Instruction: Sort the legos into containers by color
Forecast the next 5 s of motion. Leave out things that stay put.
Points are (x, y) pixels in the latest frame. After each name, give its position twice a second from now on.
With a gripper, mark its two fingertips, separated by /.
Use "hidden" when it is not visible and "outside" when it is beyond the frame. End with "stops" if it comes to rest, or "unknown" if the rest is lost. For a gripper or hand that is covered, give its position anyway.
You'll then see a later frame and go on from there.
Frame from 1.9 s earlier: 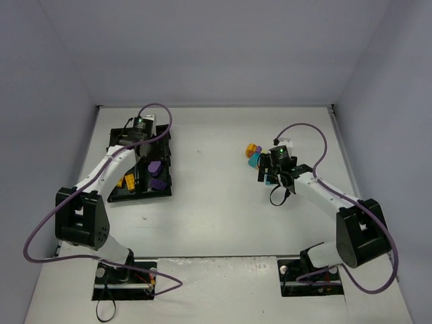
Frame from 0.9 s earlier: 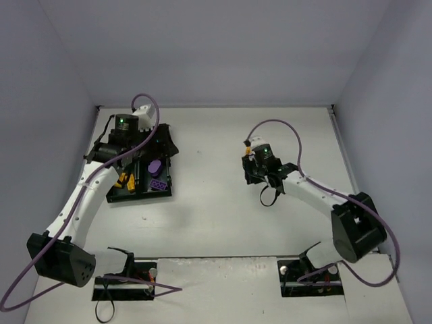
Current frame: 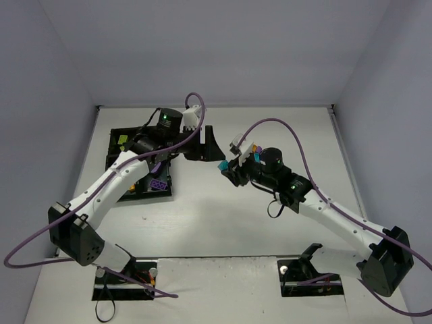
small teal brick: (224, 166) (222, 167) (216, 163) (162, 131) (155, 129) (160, 138) (160, 138) hidden (160, 138) hidden hidden
rounded teal brick: (254, 161) (254, 161) (254, 161) hidden (254, 161) (254, 161) (254, 161) (254, 161) (249, 162) (229, 155) (222, 162)
square orange brick: hidden hidden hidden hidden hidden hidden (261, 164) (259, 165) hidden (233, 162) (226, 169)
rounded orange patterned brick: (251, 150) (251, 150) (251, 150) (251, 150) (251, 150) (251, 150) (251, 150) (252, 149) (257, 143) stops
robot's left gripper: (212, 157)/(224, 158) (222, 166)/(228, 166) (215, 159)/(217, 159) (159, 127)/(162, 126) (155, 125)/(161, 125) (150, 125)/(164, 124) (154, 130)/(171, 128) (159, 148)/(176, 146) (163, 150)/(180, 147) (186, 150)/(200, 153) (200, 146)/(208, 160)
robot's right gripper: (221, 172)/(225, 167) (220, 173)/(224, 168) (218, 177)/(231, 162) (235, 169)/(251, 159) (250, 170)/(268, 163) (256, 170)/(273, 164) (257, 167)/(272, 161) (254, 170)/(265, 164) (251, 172)/(256, 169) (230, 167)/(233, 162) (224, 174)/(225, 169)

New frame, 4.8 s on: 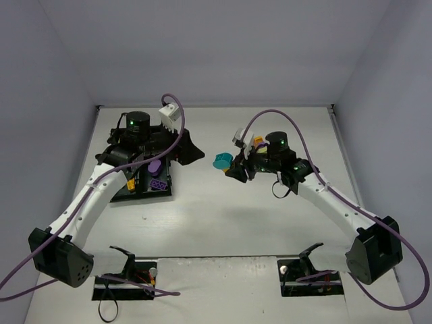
rounded teal brick: (223, 161) (220, 164) (218, 165) (215, 162) (199, 145) (163, 128) (156, 131) (157, 134) (157, 134) hidden hidden
square orange brick: (227, 168) (225, 171) (224, 173) (225, 176) (227, 178) (230, 176) (232, 175) (232, 170) (229, 164) (224, 164) (224, 164)
robot's left gripper: (191, 146)/(203, 155) (206, 149)/(210, 167) (218, 156)/(219, 171) (222, 165)/(221, 170) (207, 149)/(208, 153) (161, 119)/(166, 121) (151, 124)/(159, 125) (154, 121)/(166, 123) (197, 129)/(210, 134) (210, 148)/(216, 159) (215, 150)/(223, 157)
robot's right gripper: (226, 173)/(228, 167) (223, 177)/(224, 171) (221, 179)/(222, 173) (221, 180)/(222, 174) (225, 186)/(226, 181) (228, 182)/(231, 177) (231, 182)/(234, 177) (232, 180)/(234, 175) (229, 170)/(231, 164) (222, 172)/(223, 166) (221, 171)/(222, 165)

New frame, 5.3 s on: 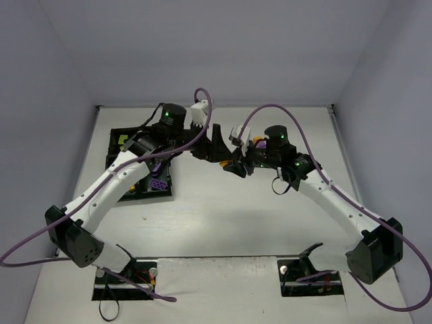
square orange brick: (225, 163) (225, 162) (226, 162) (225, 163) (225, 164) (224, 162) (211, 152) (159, 155) (126, 169) (130, 169) hidden
robot's left gripper: (219, 153)/(230, 157) (219, 156)/(230, 157) (225, 160)/(233, 161) (228, 162)/(232, 162) (227, 161)/(231, 161) (228, 160)/(231, 160) (215, 151)/(218, 151) (147, 144)/(151, 141) (122, 171)/(129, 166) (127, 167)/(139, 159) (194, 155)/(206, 153)
robot's right gripper: (223, 168)/(225, 162) (223, 167)/(225, 161) (224, 167)/(226, 161) (224, 168)/(227, 161) (225, 171)/(229, 163) (225, 169)/(228, 163) (228, 172)/(231, 167) (232, 176)/(235, 170) (232, 176)/(235, 170) (232, 176)/(235, 171) (229, 175)/(231, 169)

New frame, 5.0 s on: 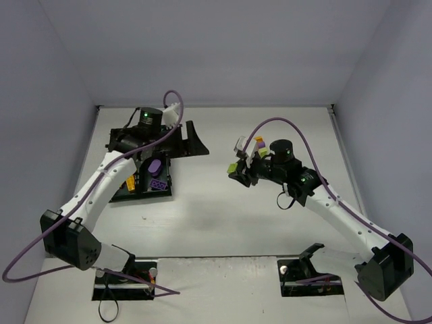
square lime brick: (232, 168) (232, 169) (232, 169) (208, 161) (153, 137) (126, 129) (130, 138) (134, 141) (134, 141) hidden hidden
robot's left gripper: (194, 155)/(207, 153) (224, 163)/(235, 164) (233, 171)/(238, 171) (221, 165)/(224, 165) (146, 133)/(150, 132) (126, 128)/(130, 127) (126, 133)/(133, 131) (121, 129)/(136, 124) (121, 122)/(136, 113) (139, 143)/(155, 137) (142, 154)/(158, 149)
robot's right gripper: (229, 175)/(231, 169) (229, 175)/(231, 169) (229, 176)/(231, 170) (230, 175)/(235, 167) (246, 158)/(267, 149) (253, 154)/(275, 152) (258, 155)/(275, 154) (258, 150)/(278, 150) (255, 149)/(274, 147) (255, 152)/(270, 149) (254, 149)/(262, 147)

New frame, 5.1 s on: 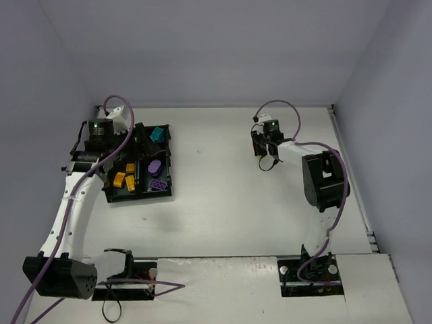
rounded orange patterned brick: hidden (239, 147) (221, 154) (218, 163) (218, 165) (217, 167) (200, 165) (154, 152) (128, 164) (120, 176) (117, 175)
purple brick: hidden hidden (230, 153) (228, 161) (228, 162) (227, 164) (225, 168) (229, 173) (230, 171) (231, 167) (228, 153)
curved lime brick: (262, 154) hidden (230, 166) (228, 174) (228, 176) (228, 178) (227, 181) (233, 184) (234, 182) (234, 178) (229, 165)
robot's left gripper: (143, 155)/(159, 150) (161, 150)/(175, 149) (184, 148)/(194, 158) (207, 151)/(212, 168) (214, 156)/(218, 170) (218, 166)/(219, 171) (200, 161)/(201, 165) (154, 153)/(158, 155) (123, 162)/(128, 161) (117, 168)/(128, 164) (134, 150)/(145, 147)
robot's right gripper: (255, 149)/(260, 148) (239, 143)/(243, 140) (222, 162)/(224, 156) (220, 171)/(220, 165) (220, 173)/(220, 167) (220, 176)/(220, 170) (221, 180)/(221, 174) (224, 180)/(225, 175) (225, 178)/(226, 173) (226, 177)/(227, 171) (222, 160)/(225, 155)

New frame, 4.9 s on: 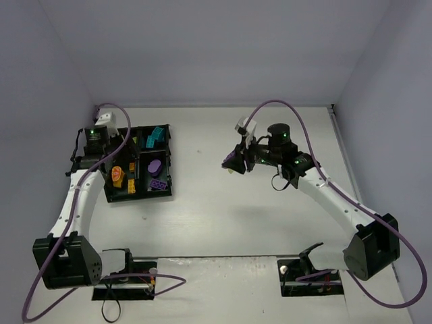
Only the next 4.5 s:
purple brick: (229, 159) (224, 135) (223, 134) (222, 134) (222, 134) hidden hidden hidden hidden hidden
curved lime brick: (231, 170) (224, 146) hidden hidden (223, 151) (211, 190) (185, 205) stops
robot's left gripper: (128, 155)/(139, 151) (186, 145)/(195, 146) (213, 147)/(219, 150) (219, 143)/(223, 147) (222, 147)/(223, 148) (219, 152)/(221, 153) (194, 167)/(207, 170) (179, 197)/(196, 200) (178, 206)/(194, 203) (182, 209)/(189, 207)
robot's right gripper: (223, 164)/(226, 159) (219, 137)/(222, 135) (217, 138)/(220, 135) (215, 138)/(217, 135) (215, 138)/(217, 135) (216, 144)/(219, 140) (236, 151)/(241, 148) (240, 158)/(245, 155) (242, 161)/(247, 158) (244, 162)/(248, 159)

